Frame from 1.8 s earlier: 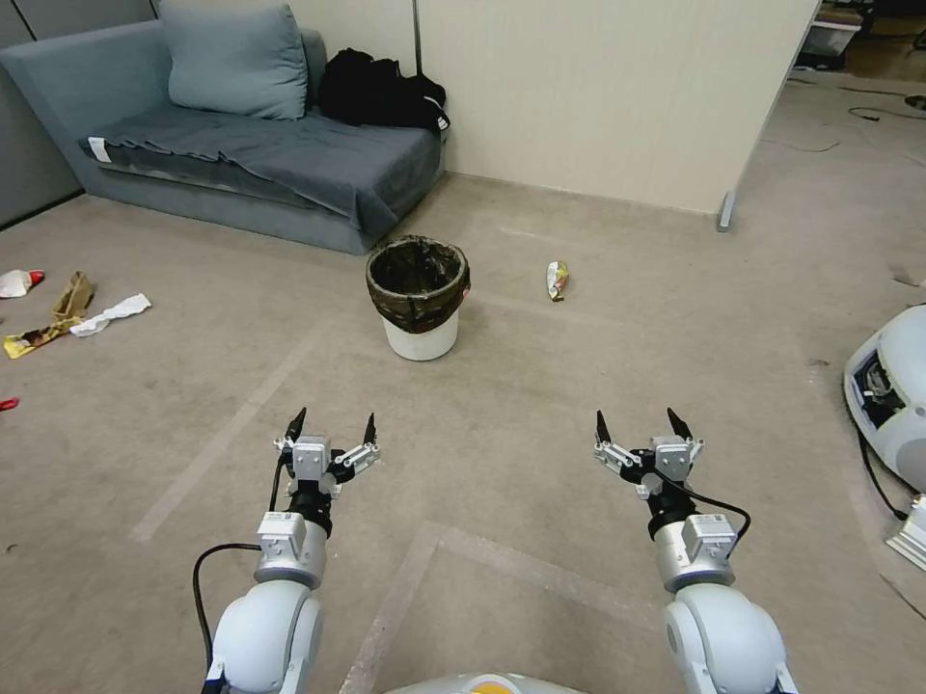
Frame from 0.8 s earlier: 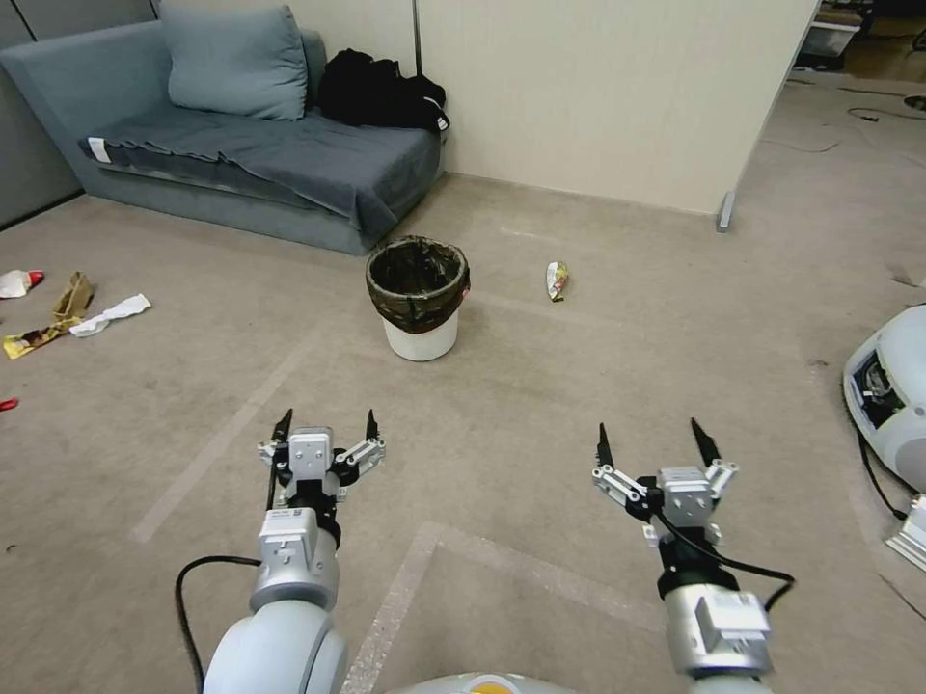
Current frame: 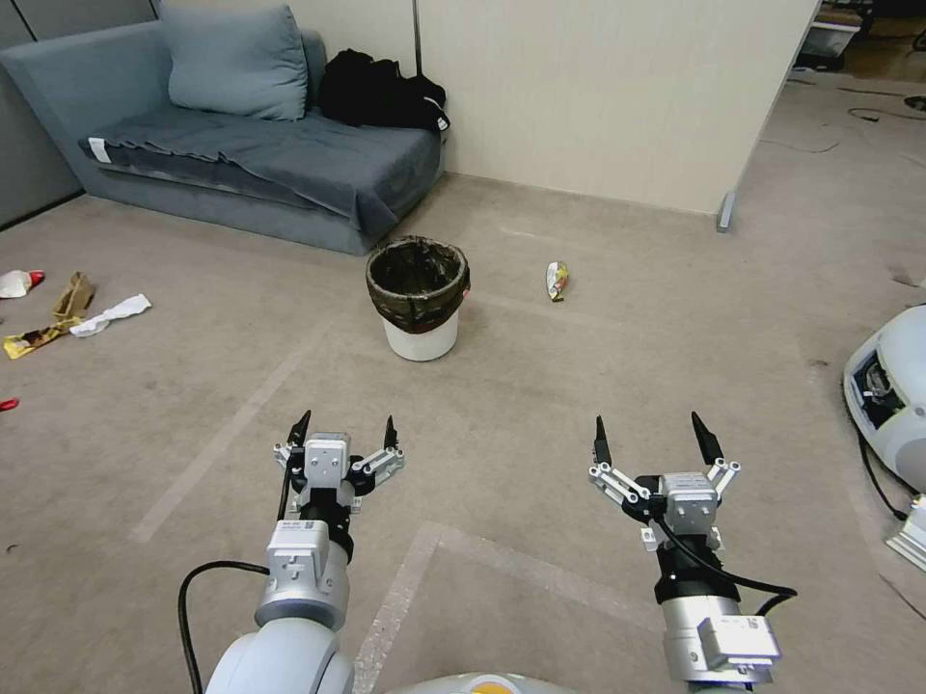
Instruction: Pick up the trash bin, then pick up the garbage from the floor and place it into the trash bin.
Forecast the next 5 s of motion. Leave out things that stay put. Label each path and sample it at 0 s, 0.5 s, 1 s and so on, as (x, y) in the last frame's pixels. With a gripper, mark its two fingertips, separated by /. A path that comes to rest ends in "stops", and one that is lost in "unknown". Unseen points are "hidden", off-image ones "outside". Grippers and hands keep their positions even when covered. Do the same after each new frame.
white trash bin with black liner: (418, 296) (416, 315) (409, 346) (402, 392) (398, 412) (395, 428) (395, 429) (396, 433) (397, 437) (404, 442) (410, 445)
yellow and white snack wrapper: (557, 281) (561, 294) (566, 318) (574, 351) (577, 366) (579, 377) stops
crumpled white tissue: (111, 315) (96, 332) (68, 360) (35, 401) (21, 416) (10, 428) stops
robot's left gripper: (309, 415)/(388, 417) (308, 413)/(388, 416) (308, 412)/(387, 414) (307, 412)/(386, 414) (306, 414)/(386, 415) (287, 390)/(365, 384) (294, 376)/(357, 362) (299, 402)/(354, 385) (305, 439)/(348, 425) (337, 457)/(351, 452) (342, 464)/(354, 460)
robot's right gripper: (691, 416)/(601, 420) (691, 419)/(601, 423) (689, 421)/(600, 425) (686, 420)/(598, 426) (679, 414)/(590, 422) (676, 412)/(586, 422) (677, 418)/(588, 429) (673, 420)/(586, 431) (669, 420)/(581, 432) (678, 416)/(587, 424) (683, 400)/(586, 413)

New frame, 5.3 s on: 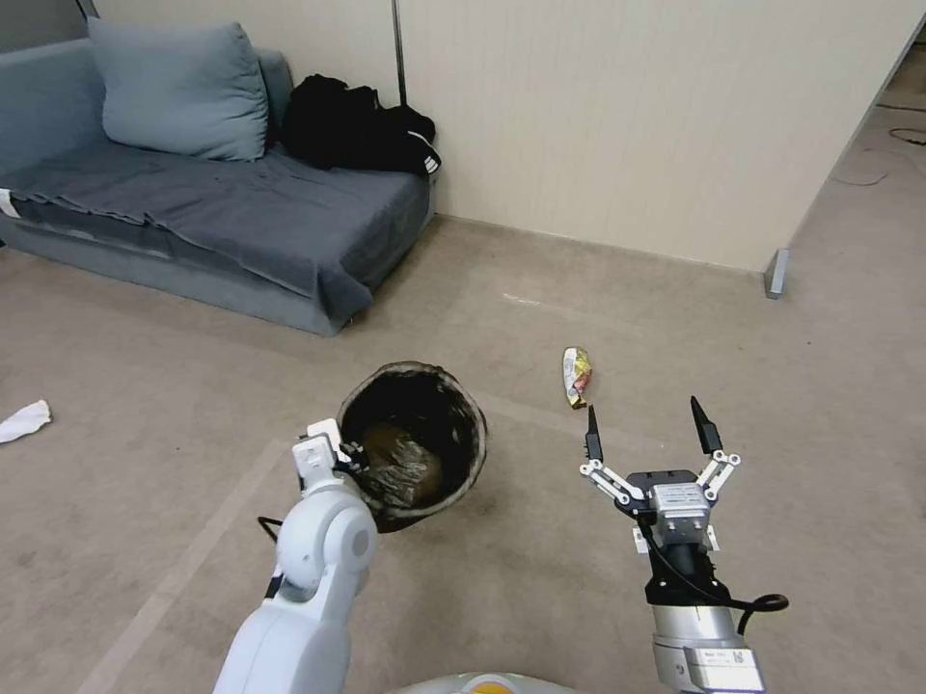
white trash bin with black liner: (411, 445) (404, 427) (404, 458) (413, 479) (418, 481) (417, 478) (411, 470) (405, 458) (404, 462) (405, 472) (409, 479)
yellow and white snack wrapper: (576, 376) (579, 377) (579, 377) (579, 377) (581, 393) (587, 421) (591, 437) (593, 445) stops
robot's left gripper: (344, 445)/(345, 445) (318, 422)/(318, 422) (308, 464)/(309, 464) (321, 470)/(322, 470) (328, 470)/(328, 470) (327, 468)/(327, 467) (324, 466)/(325, 466) (314, 446)/(315, 446) (313, 451)/(314, 451) (321, 464)/(321, 464) (322, 470)/(322, 470)
robot's right gripper: (690, 402)/(593, 410) (682, 400)/(586, 411) (680, 399)/(583, 410) (684, 398)/(588, 408) (684, 398)/(588, 408) (684, 398)/(588, 408) (680, 396)/(584, 407) (699, 376)/(602, 384) (673, 359)/(604, 356) (621, 406)/(569, 405) (613, 432)/(566, 433)

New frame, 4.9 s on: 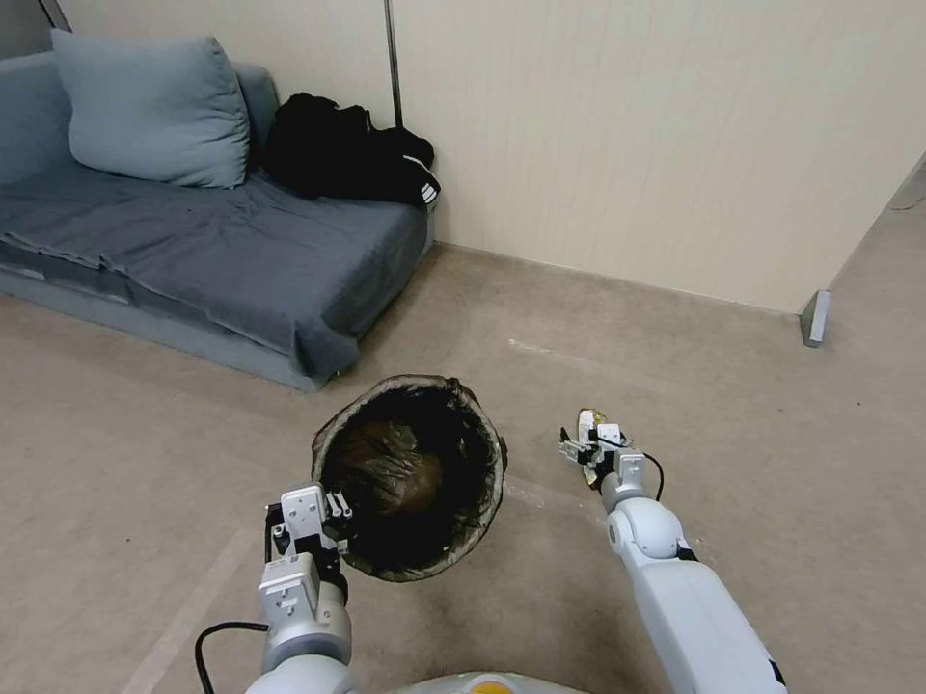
white trash bin with black liner: (409, 479) (409, 481) (409, 484) (412, 484) (417, 487) (424, 491) (430, 494) (426, 497) (427, 499) (422, 477) (417, 478)
yellow and white snack wrapper: (593, 447) (593, 447) (593, 447) (603, 446) (550, 442) (481, 437) (412, 432) (423, 452) (425, 475) (393, 473) (379, 480)
robot's left gripper: (323, 469)/(323, 469) (322, 473)/(322, 472) (322, 474)/(322, 474) (325, 474)/(325, 474) (327, 475)/(327, 475) (335, 481)/(335, 481) (345, 483)/(345, 483) (340, 476)/(340, 476) (341, 471)/(341, 471) stops
robot's right gripper: (611, 428)/(563, 428) (618, 450)/(572, 450) (600, 465)/(572, 464) (590, 469)/(585, 469) (586, 433)/(586, 433) (498, 345)/(498, 345) (396, 490)/(396, 490) (417, 507)/(417, 507) (436, 492)/(416, 512) (450, 475)/(405, 531) (504, 382)/(438, 437)

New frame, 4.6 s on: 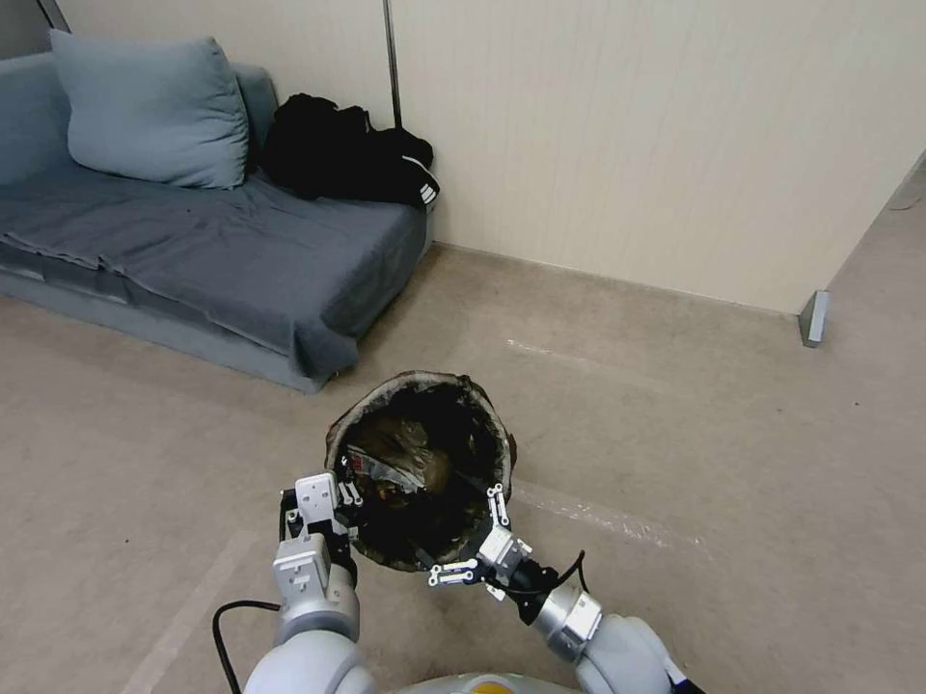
white trash bin with black liner: (421, 471) (416, 479) (412, 484) (410, 484) (409, 486) (411, 489) (411, 490) (412, 488) (411, 482) (409, 477) (406, 472)
yellow and white snack wrapper: (385, 471) (378, 482) (373, 488) (371, 487) (370, 487) (370, 491) (370, 492) (372, 488) (372, 482) (370, 478) (367, 474)
crumpled white tissue: hidden hidden hidden (3, 471) (68, 425) (192, 360) (304, 320) (393, 303) (423, 299) (421, 306) (420, 317)
robot's right gripper: (453, 472)/(405, 533) (534, 359)/(462, 406) (645, 394)/(567, 403) (666, 406)/(588, 411) (665, 401)/(587, 407) (654, 397)/(576, 406) (646, 393)/(568, 404) stops

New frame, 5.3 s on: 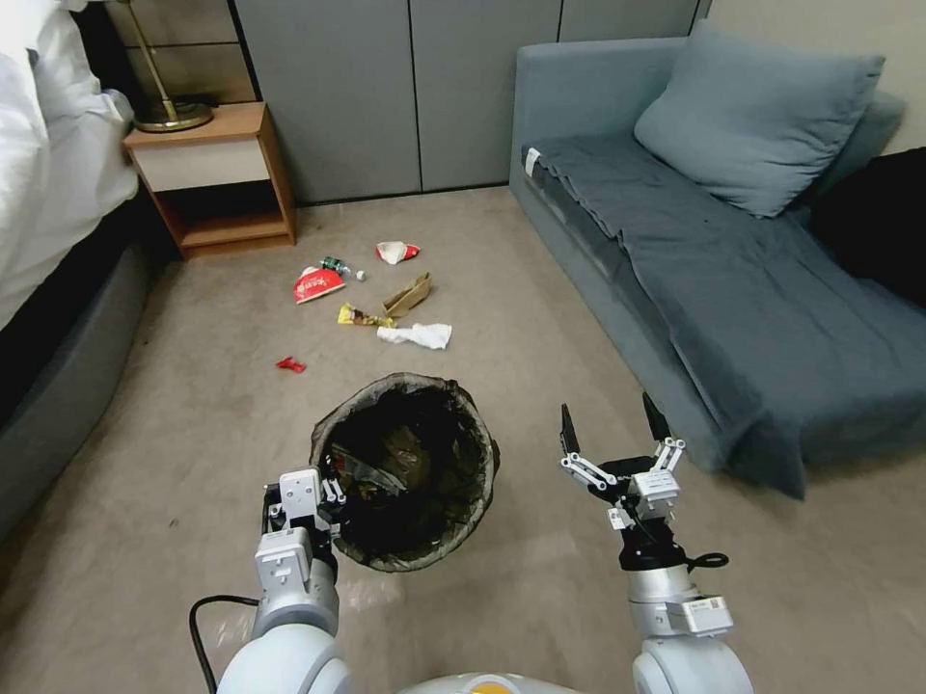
crumpled white tissue: (417, 335) (405, 398) (396, 476) (401, 480) (419, 482) (475, 484) (544, 493) stops
robot's right gripper: (642, 397)/(566, 408) (641, 397)/(565, 408) (638, 397)/(561, 409) (637, 393)/(560, 406) (638, 393)/(560, 406) (636, 393)/(559, 407) (636, 392)/(559, 406) (626, 396)/(552, 413) (566, 416)/(515, 443) (546, 474)/(508, 504) (570, 486)/(535, 510)

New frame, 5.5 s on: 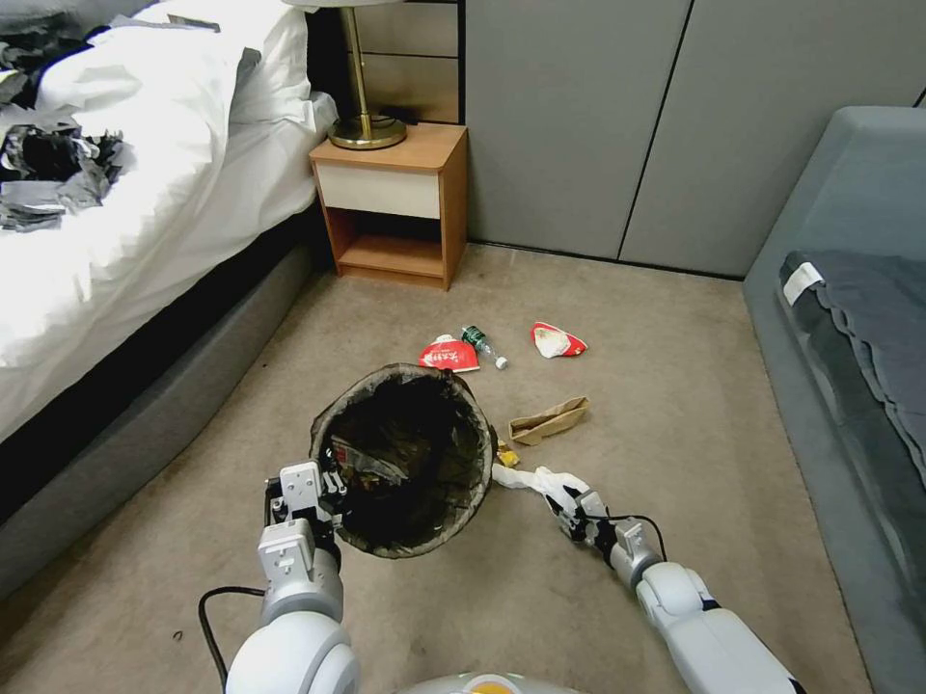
crumpled white tissue: (544, 487) (545, 484) (545, 481) (550, 439) (556, 387) (541, 345) (441, 400) (409, 441) (414, 447) (415, 456) (415, 464)
robot's right gripper: (565, 488)/(549, 498) (558, 495)/(558, 495) (560, 489)/(559, 489) (570, 468)/(569, 468) (613, 399)/(612, 399) (563, 338)/(563, 338) (446, 404)/(446, 404) (423, 445)/(422, 445) (440, 441)/(436, 445) (454, 434)/(420, 464) (466, 422)/(410, 472)

